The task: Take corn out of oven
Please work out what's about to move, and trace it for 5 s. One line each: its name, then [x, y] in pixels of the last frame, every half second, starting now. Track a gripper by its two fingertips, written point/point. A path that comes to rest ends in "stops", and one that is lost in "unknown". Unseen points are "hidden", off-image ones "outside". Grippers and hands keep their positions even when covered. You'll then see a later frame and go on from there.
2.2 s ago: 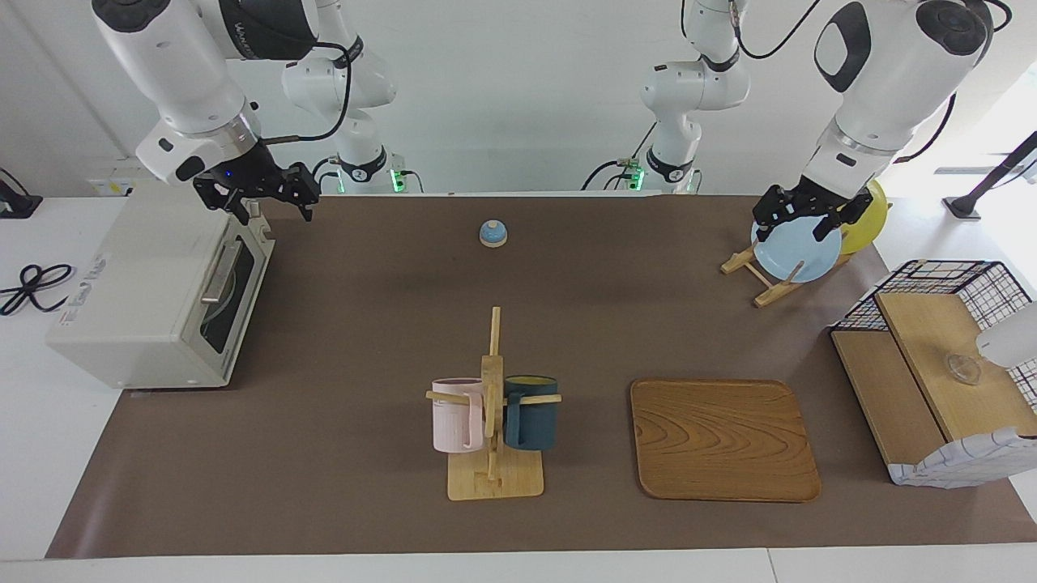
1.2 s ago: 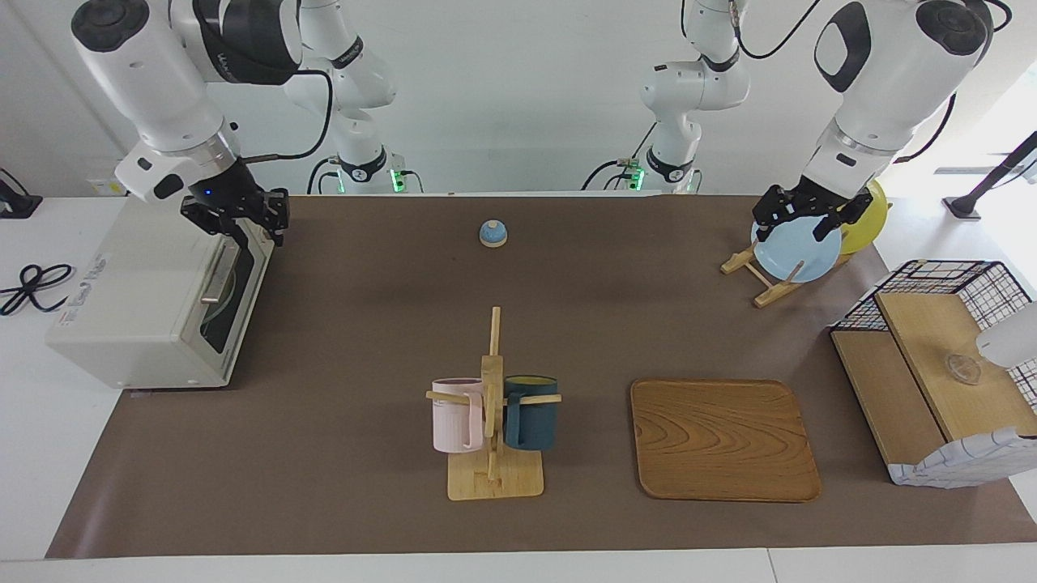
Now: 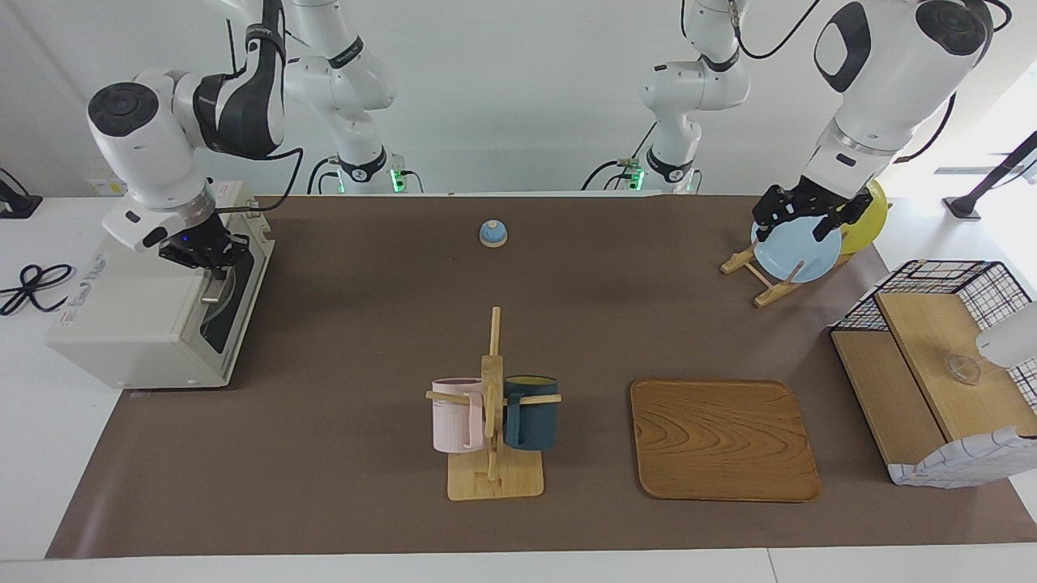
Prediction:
oven door: [233, 298] [233, 298] [242, 299] [254, 300] [269, 308] [277, 314] stops
robot's right gripper: [219, 275]/[220, 275] [221, 275]/[221, 275] [238, 278]/[238, 278] [281, 291]/[282, 291] [311, 309]/[312, 309] [324, 320]/[324, 320] [332, 328]/[333, 328] [373, 322]/[373, 322] [303, 303]/[335, 305] [269, 297]/[300, 301] [267, 290]/[294, 295]

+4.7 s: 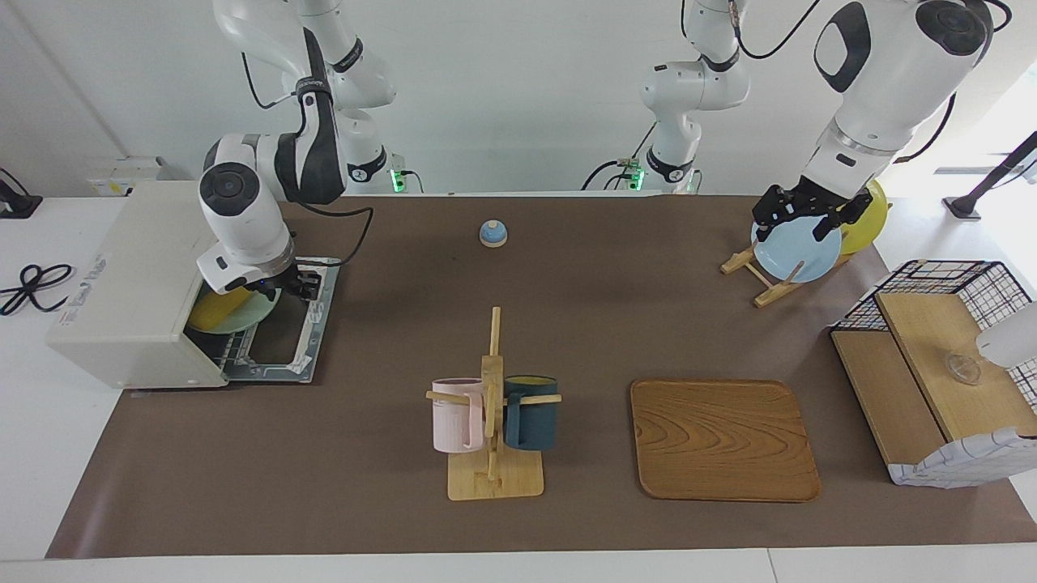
pale green plate: [232, 293] [232, 290] [255, 287] [309, 281] [387, 269] [478, 297] [509, 311] stops
yellow corn cob: [230, 293] [227, 290] [248, 286] [301, 277] [379, 263] [472, 291] [505, 305] [514, 310] stops
robot's left gripper: [764, 238]/[817, 236] [765, 238]/[817, 236] [765, 238]/[817, 236] [765, 238]/[818, 236] [765, 238]/[818, 236] [766, 239]/[819, 237] [771, 241]/[824, 239] [772, 243]/[826, 241] [754, 244]/[808, 246] [674, 250]/[725, 261] [618, 268]/[665, 284]
robot's right gripper: [265, 294]/[295, 298] [271, 290]/[287, 293] [288, 287]/[291, 287] [372, 268]/[373, 268] [454, 264]/[455, 264] [532, 302]/[533, 303] [550, 313]/[551, 313] [554, 318]/[571, 321] [521, 324]/[542, 326] [437, 288]/[463, 290] [372, 269]/[410, 271]

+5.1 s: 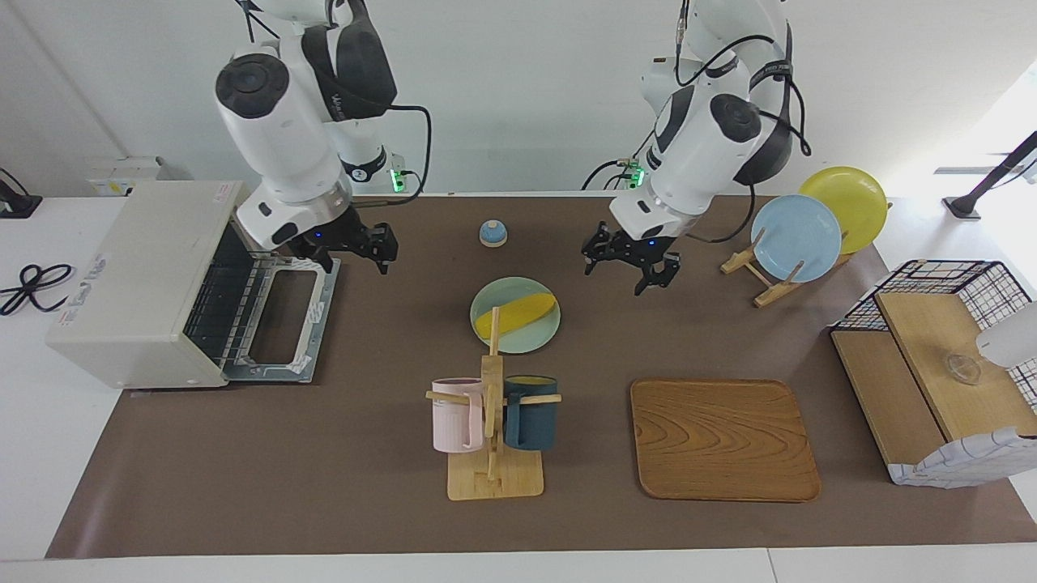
oven door: [284, 319] [284, 319] [284, 319] [284, 319] [284, 319] [284, 319] [284, 319] [281, 318] [271, 310] [256, 299] [238, 298]
yellow corn cob: [515, 314] [515, 314] [515, 314] [515, 314] [513, 314] [509, 314] [526, 310] [591, 321] [677, 365] [738, 417] [744, 442]
robot's left gripper: [592, 274]/[638, 292] [537, 281]/[576, 306] [499, 299]/[534, 327] [489, 293]/[520, 322] [497, 299]/[527, 327] [501, 307]/[519, 323] [507, 299]/[527, 314] [577, 314]/[602, 323] [677, 360]/[704, 362] [724, 420]/[750, 418] [728, 447]/[754, 443]
robot's right gripper: [334, 269]/[383, 270] [262, 245]/[319, 246] [293, 264]/[324, 264] [342, 278]/[343, 278] [353, 290]/[354, 290] [352, 287]/[352, 287] [340, 286]/[340, 286] [338, 286]/[339, 286] [317, 271]/[318, 271] [277, 261]/[277, 261] [233, 251]/[234, 251]

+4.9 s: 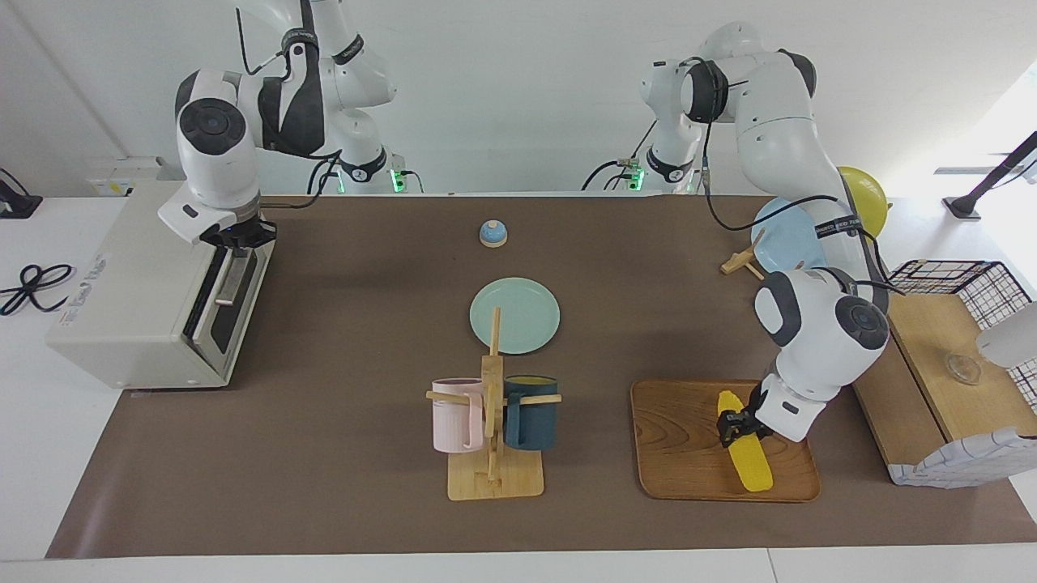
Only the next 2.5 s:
robot's left gripper: [728, 444]/[754, 441] [731, 451]/[759, 448] [741, 443]/[787, 437] [806, 358]/[856, 349] [807, 259]/[858, 253] [786, 207]/[836, 202]
robot's right gripper: [237, 252]/[238, 252] [228, 245]/[229, 245] [241, 224]/[242, 224] [283, 227]/[284, 226] [282, 225]/[300, 224] [246, 222]/[303, 221]

